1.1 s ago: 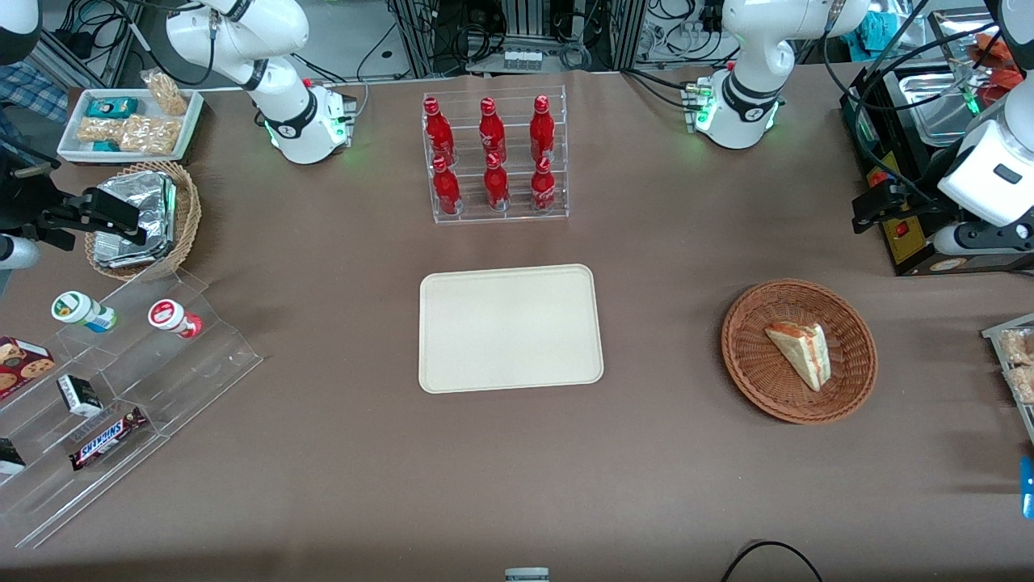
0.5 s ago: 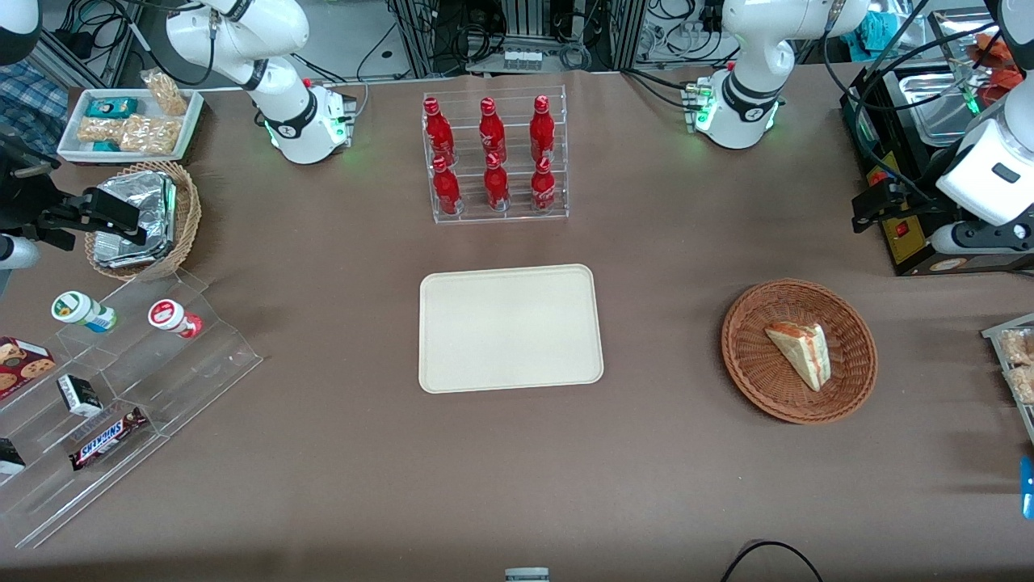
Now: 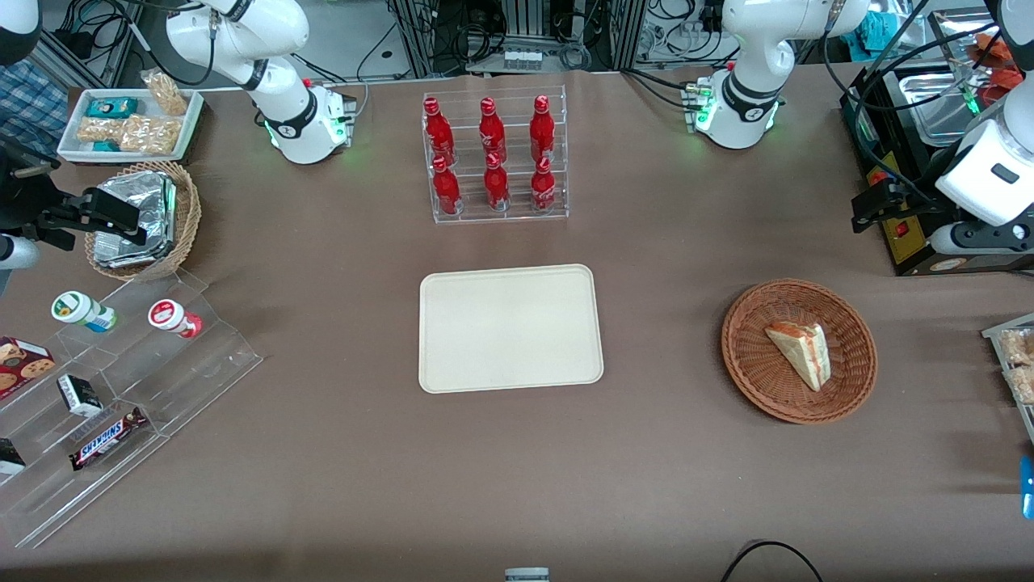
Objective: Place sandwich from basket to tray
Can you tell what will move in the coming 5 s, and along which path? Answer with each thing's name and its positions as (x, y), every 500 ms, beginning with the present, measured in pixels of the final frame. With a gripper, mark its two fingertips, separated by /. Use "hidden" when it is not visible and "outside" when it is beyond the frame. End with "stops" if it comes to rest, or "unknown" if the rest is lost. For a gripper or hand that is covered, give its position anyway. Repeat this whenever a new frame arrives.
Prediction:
triangular sandwich: (801, 351) (801, 351) (801, 351) (801, 351) (801, 351) (795, 343) (720, 337) (623, 331) (526, 325) (506, 323) (506, 323)
gripper: (857, 227)/(925, 226) (832, 256)/(894, 255) (820, 315)/(871, 310) (814, 340)/(849, 318) (798, 356)/(821, 328) (797, 337)/(806, 328) (722, 321)/(729, 319) (578, 302)/(585, 301) (511, 300)/(517, 299) (495, 308)/(513, 304) (488, 294)/(534, 286)

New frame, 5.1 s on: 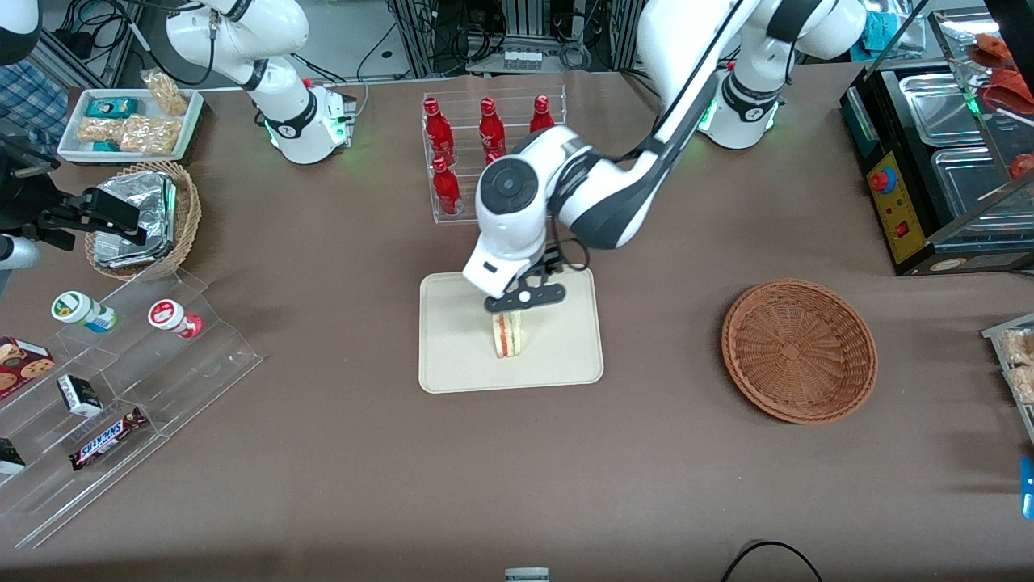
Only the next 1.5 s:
gripper: (496, 287)/(543, 278) (598, 304)/(647, 291) (689, 286)/(745, 279) (777, 263)/(838, 260)

